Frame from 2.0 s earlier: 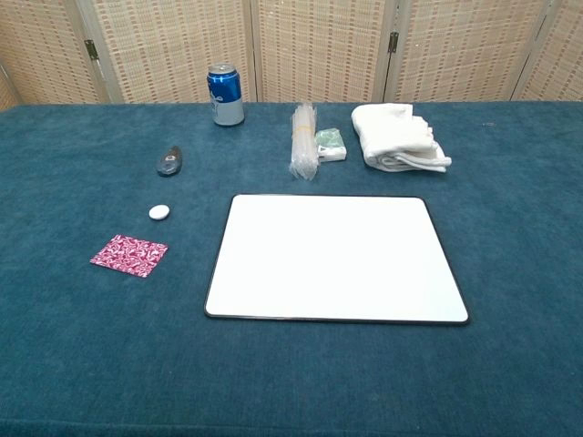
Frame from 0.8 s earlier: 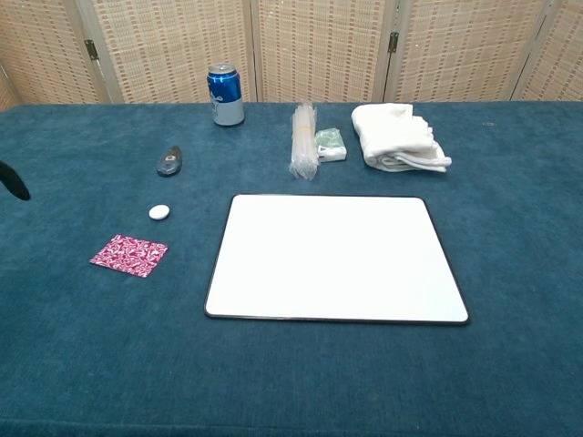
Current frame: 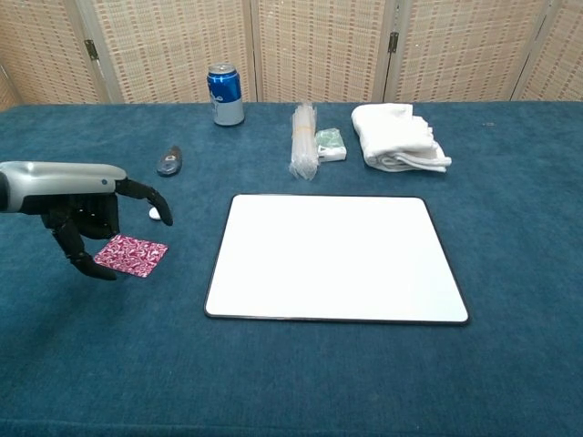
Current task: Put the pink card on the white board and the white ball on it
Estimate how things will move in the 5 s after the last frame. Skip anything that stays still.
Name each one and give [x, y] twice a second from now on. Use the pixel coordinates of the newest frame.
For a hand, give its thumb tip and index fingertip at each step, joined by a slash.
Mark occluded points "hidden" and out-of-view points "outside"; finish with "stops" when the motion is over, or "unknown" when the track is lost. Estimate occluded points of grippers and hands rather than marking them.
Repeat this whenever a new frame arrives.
pink patterned card: [129, 256] [129, 256] [129, 256] [129, 256] [129, 256] [129, 256] [126, 256] [138, 238] [198, 220] [287, 241] [321, 241]
black and silver robot hand: [114, 277]/[169, 223] [116, 272]/[160, 226] [111, 276]/[150, 232] [110, 278]/[144, 237] [114, 275]/[141, 238] [114, 273]/[138, 239] [109, 270]/[131, 239] [120, 254]/[143, 219] [179, 238]/[200, 199] [270, 260]/[287, 218] [305, 255]/[320, 218]

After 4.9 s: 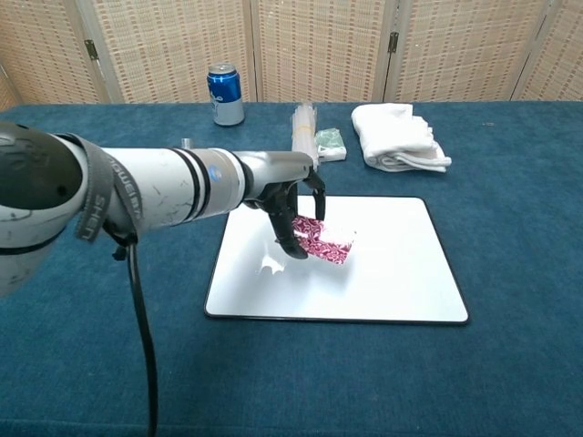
small flattened white ball: hidden [159, 212] [159, 212] [159, 212] [159, 212] [159, 212] [159, 212] [156, 212] [162, 204] [197, 201] [285, 231]
black and silver robot hand: [305, 256]/[320, 218] [300, 250]/[318, 212] [261, 232]/[277, 201] [196, 229]/[210, 201] [167, 213]/[179, 195] [160, 218]/[173, 201] [159, 223]/[169, 206] [158, 222]/[163, 206] [164, 215]/[170, 198] [199, 214]/[205, 193] [286, 248]/[292, 221]

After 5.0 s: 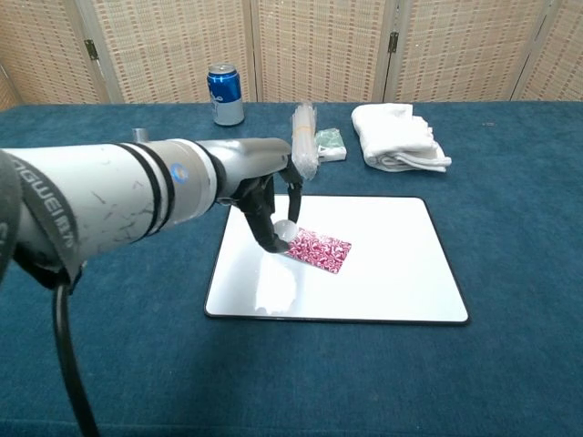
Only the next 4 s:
small flattened white ball: [285, 231] [326, 233] [341, 237] [340, 246] [329, 243] [316, 241] hidden [309, 241] [309, 241]
black and silver robot hand: [286, 248]/[292, 221] [328, 249]/[333, 224] [343, 252]/[347, 229] [342, 259]/[346, 238] [331, 255]/[336, 235] [317, 250]/[322, 233] [319, 250]/[330, 225] [291, 238]/[321, 184] [153, 223]/[200, 129]

